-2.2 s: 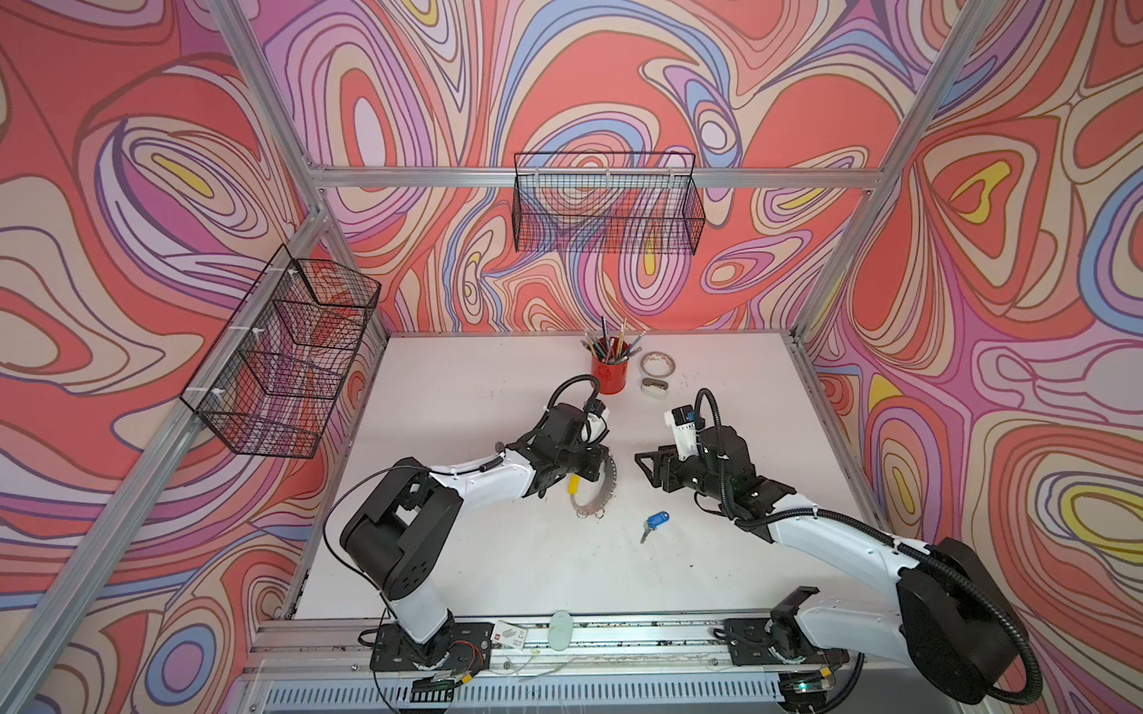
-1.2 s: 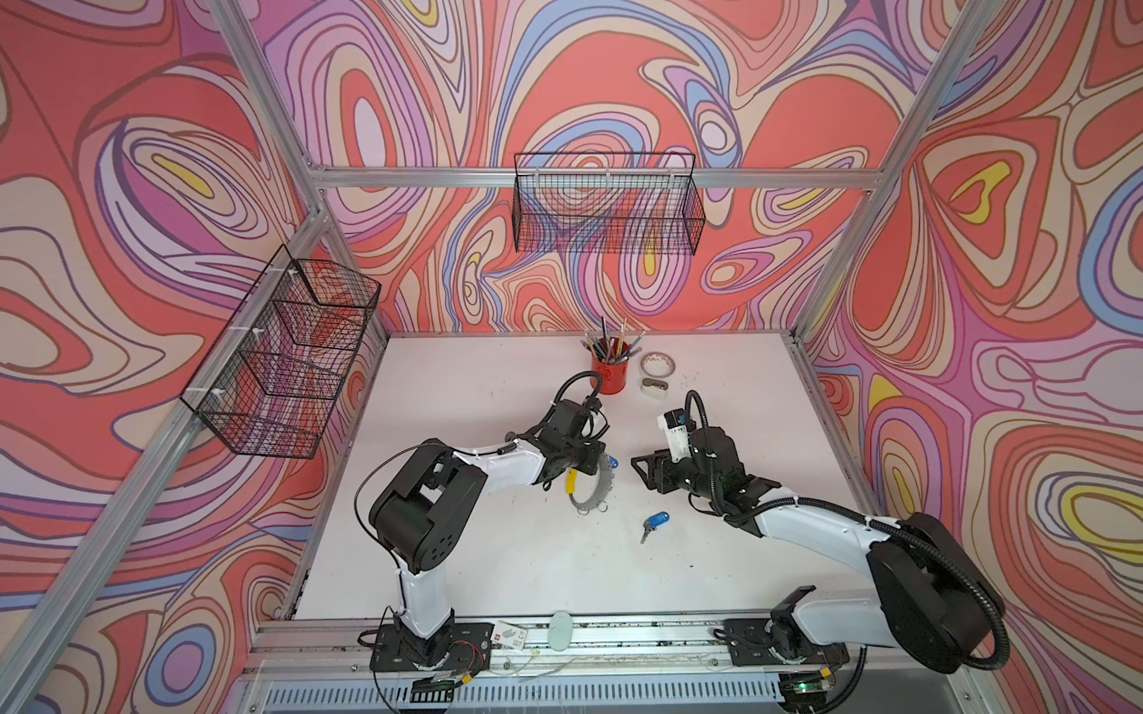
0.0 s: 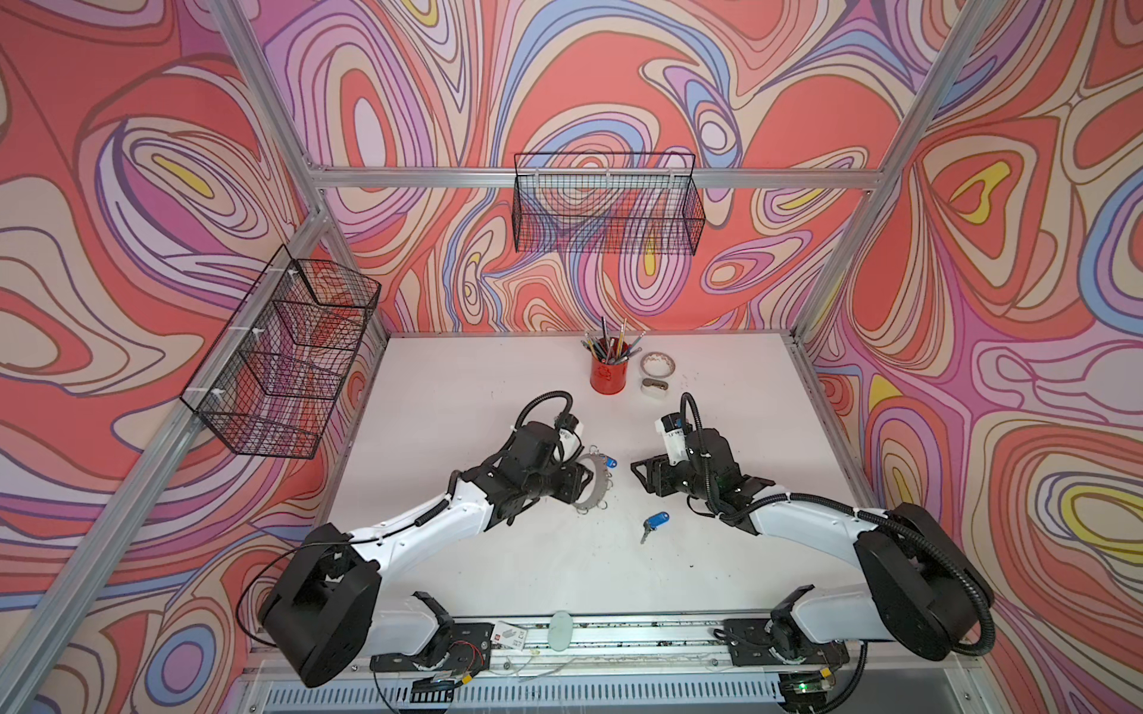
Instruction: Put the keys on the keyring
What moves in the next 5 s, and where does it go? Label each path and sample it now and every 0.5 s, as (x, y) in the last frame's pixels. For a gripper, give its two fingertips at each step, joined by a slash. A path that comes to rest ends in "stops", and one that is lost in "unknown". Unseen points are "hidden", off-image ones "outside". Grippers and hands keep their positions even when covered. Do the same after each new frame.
robot's left gripper: (577, 469)/(592, 475) (581, 481)/(593, 491) (593, 509)/(607, 505) (597, 506)/(605, 502) (587, 496)/(598, 488) (494, 472)/(528, 452) (489, 489)/(523, 469) stops
robot's right gripper: (632, 466)/(653, 461) (634, 459)/(655, 454) (635, 460)/(656, 455) (637, 461)/(658, 455) (636, 464)/(656, 459) (600, 500)/(619, 486) (596, 502)/(612, 489) (599, 497)/(608, 490) (603, 491)/(611, 485) (602, 489)/(611, 482) (593, 497)/(603, 489)

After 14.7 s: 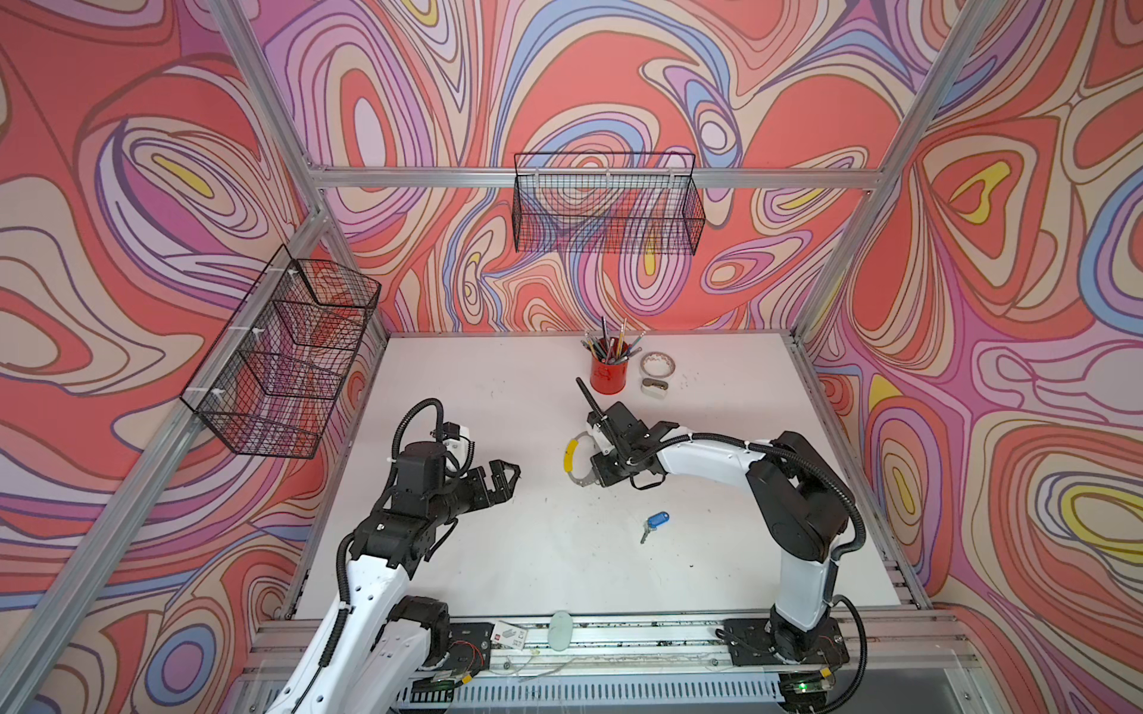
robot's left gripper: (480, 480)/(518, 469) (479, 480)/(517, 469) (479, 479)/(517, 469) (479, 479)/(517, 468) (478, 479)/(516, 468) (480, 467)/(517, 459) (500, 444)/(528, 444) (523, 432)/(540, 438) (556, 431)/(565, 439) (578, 442)/(586, 455) (583, 442)/(590, 453)
robot's right gripper: (598, 473)/(603, 470) (599, 476)/(604, 474) (599, 475)/(599, 475) (600, 471)/(600, 471) (596, 471)/(596, 471) (593, 470)/(593, 470) (593, 444)/(593, 444) stops

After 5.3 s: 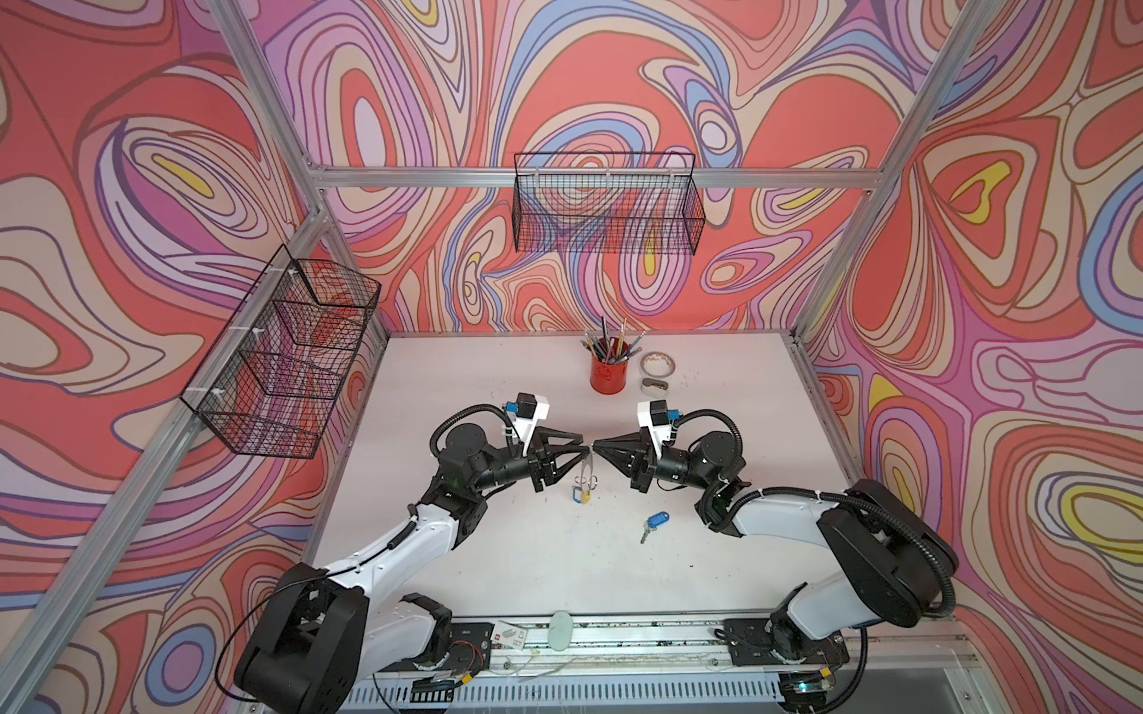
metal keyring with yellow sleeve: (586, 477) (588, 475) (596, 478) (595, 480) (598, 478) (609, 480) (610, 477) (606, 470) (589, 453) (602, 457) (611, 457)
robot's left gripper: (582, 440)/(588, 451) (586, 447)/(589, 454) (593, 451)/(594, 455) (592, 452)/(593, 453) (590, 450)/(591, 451) (607, 460)/(607, 461) (608, 455)/(608, 456) (602, 435)/(602, 436) (590, 427)/(591, 427) (598, 430)/(599, 431) (599, 429)/(599, 430)
robot's right gripper: (594, 446)/(594, 446) (595, 446)/(595, 446) (595, 448)/(595, 448) (596, 446)/(596, 446) (618, 415)/(626, 406) (631, 426)/(651, 422) (635, 433)/(655, 430) (626, 438)/(640, 432) (616, 425)/(623, 419) (611, 425)/(614, 420) (604, 431)/(606, 428)

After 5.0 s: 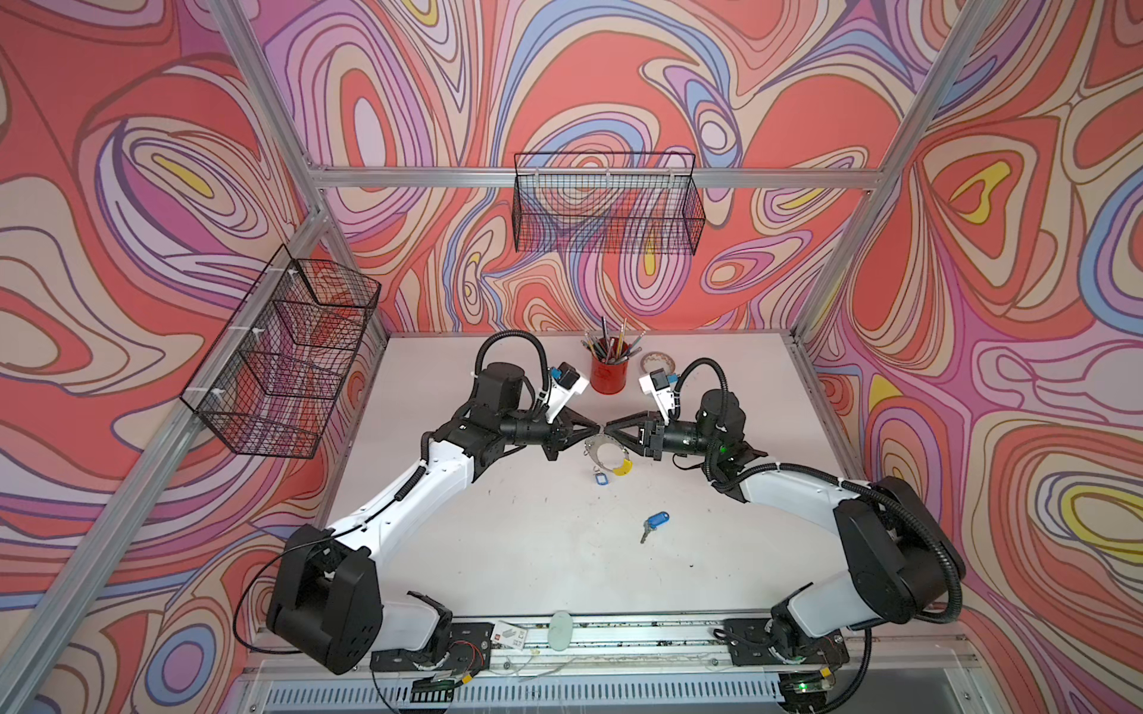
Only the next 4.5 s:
metal keyring with yellow sleeve: (611, 457) (605, 457) (584, 457) (589, 462) (589, 458) stops
robot's left gripper: (599, 429)/(599, 430) (598, 430)/(598, 431) (596, 430)/(597, 431) (594, 431)/(594, 432) (579, 417)/(584, 422) (571, 425)/(579, 431) (583, 429)/(588, 432) stops

